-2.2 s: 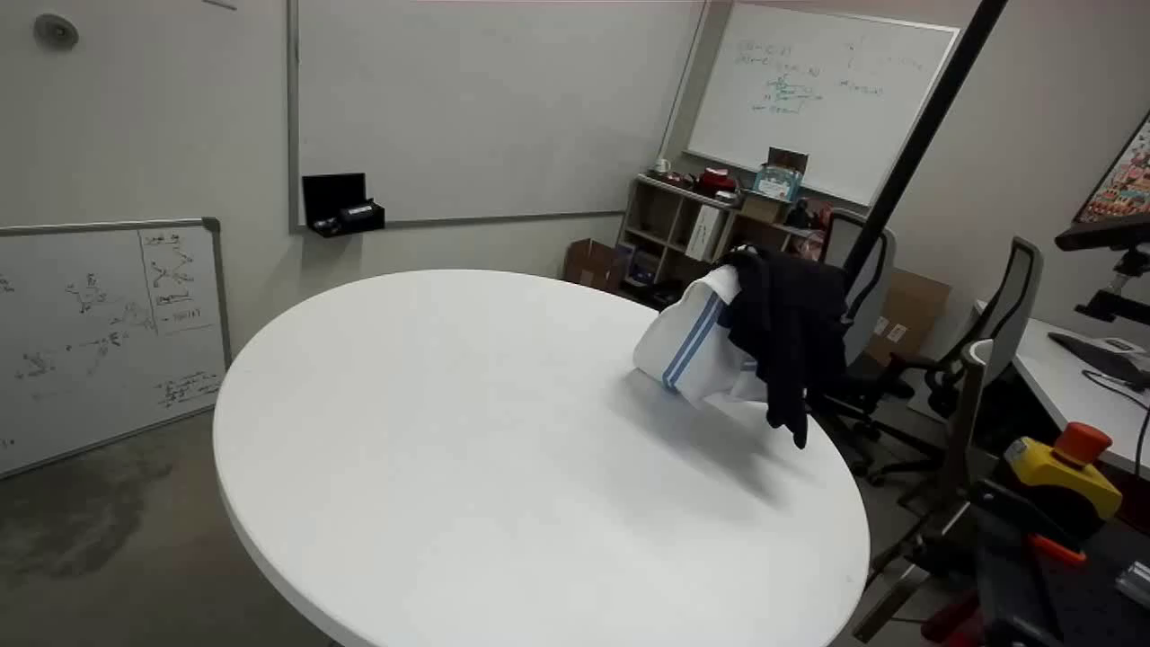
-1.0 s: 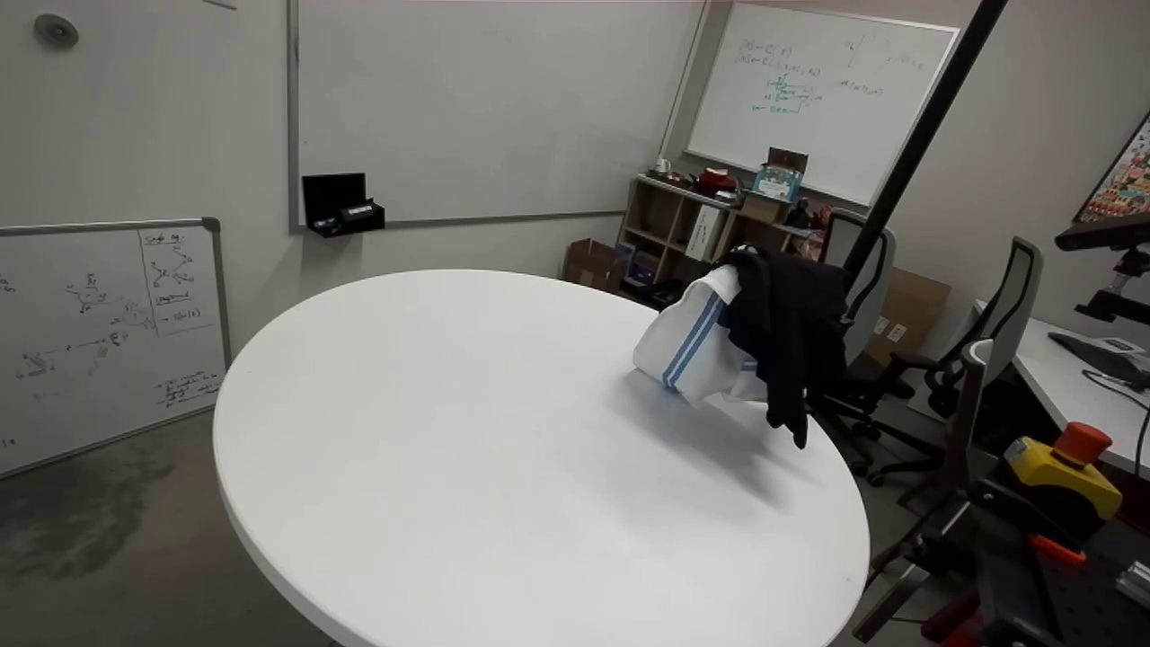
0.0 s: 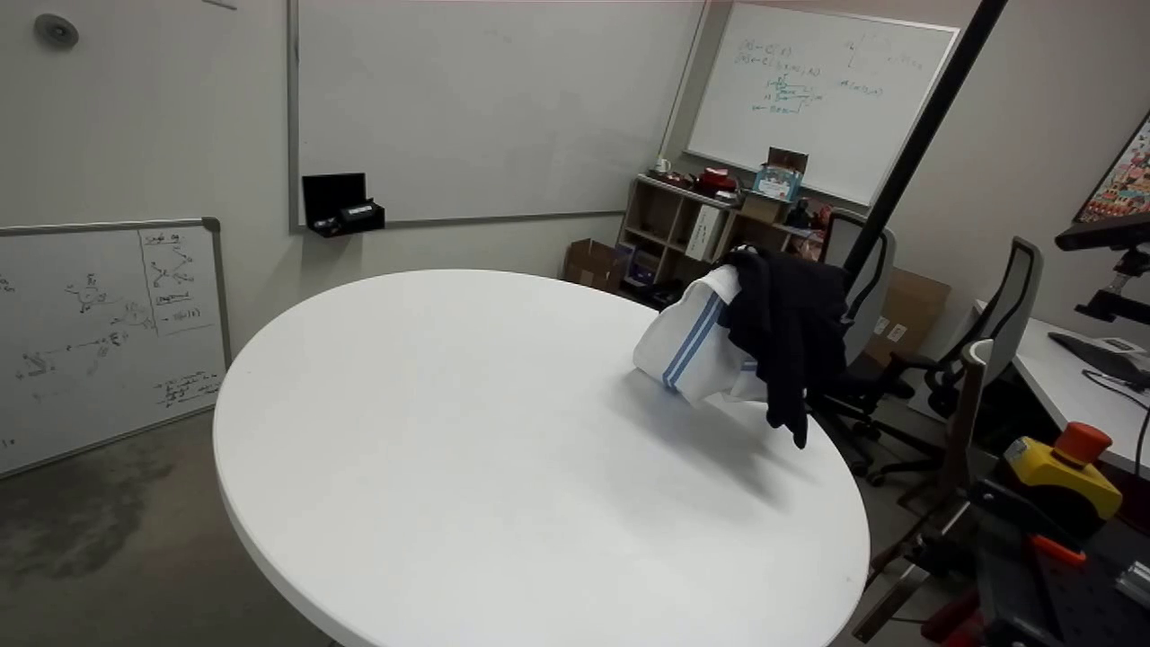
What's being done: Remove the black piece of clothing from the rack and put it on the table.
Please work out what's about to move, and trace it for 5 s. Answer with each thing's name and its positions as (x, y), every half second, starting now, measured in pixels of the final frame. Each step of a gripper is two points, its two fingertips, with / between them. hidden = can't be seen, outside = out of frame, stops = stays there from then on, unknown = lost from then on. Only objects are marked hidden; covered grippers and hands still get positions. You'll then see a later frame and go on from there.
black robot gripper: outside outside outside (914, 5)/(977, 46) (857, 77)/(918, 110) (806, 136)/(867, 162) (764, 167)/(825, 190) (754, 195)/(815, 211) (756, 223)/(816, 232) (756, 240)/(814, 249) (765, 247)/(807, 253)

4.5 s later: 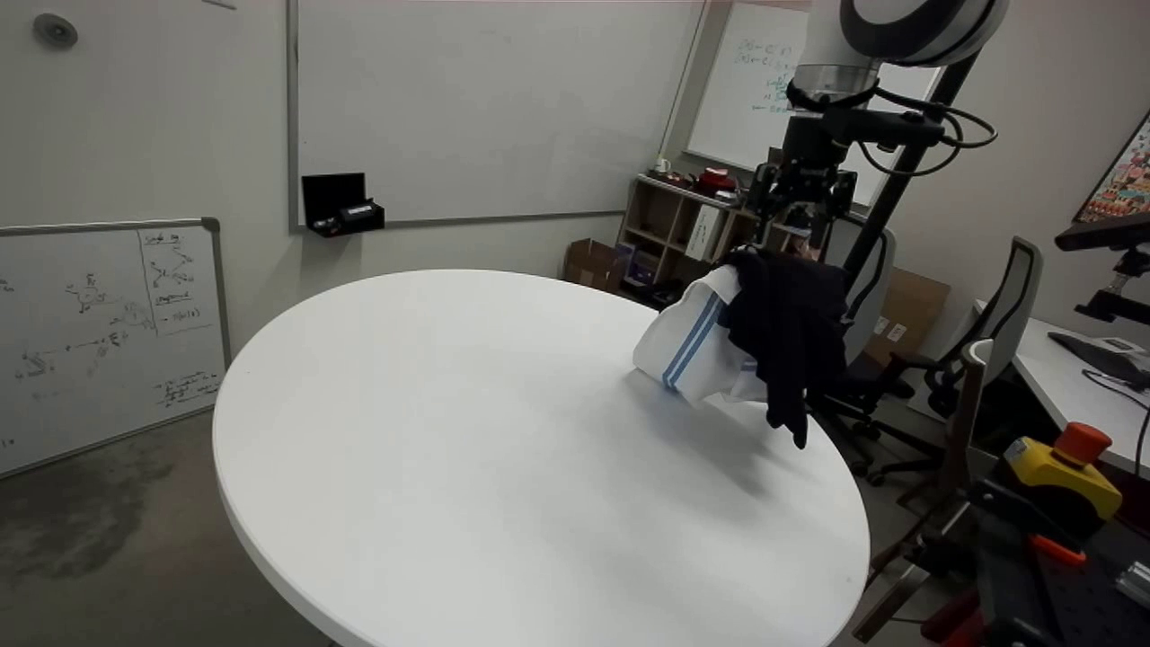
black T-shirt with white logo: (785, 327) (785, 327) (785, 327) (785, 325) (780, 293) (762, 212) (737, 159) (763, 158) (840, 227) (849, 353) (733, 414)
black robot gripper: (756, 241)/(814, 250) (766, 247)/(806, 254) (776, 254)/(799, 258) (782, 256)/(791, 258) (778, 215)/(788, 218) (792, 101)/(802, 106) (798, 5)/(809, 9) outside outside (950, 87)/(959, 91) (827, 200)/(836, 204)

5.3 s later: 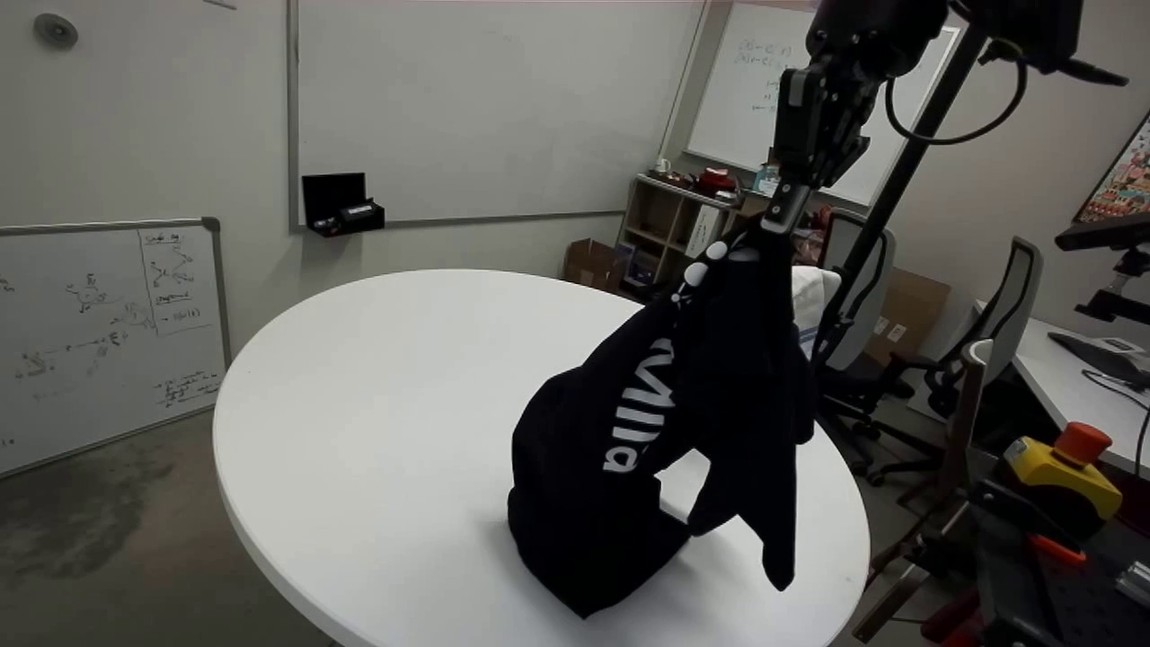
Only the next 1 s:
black T-shirt with white logo: (679, 430) (629, 516) (631, 528)
black robot gripper: (771, 228)/(780, 232) (730, 235)/(751, 257) (715, 217)/(768, 253)

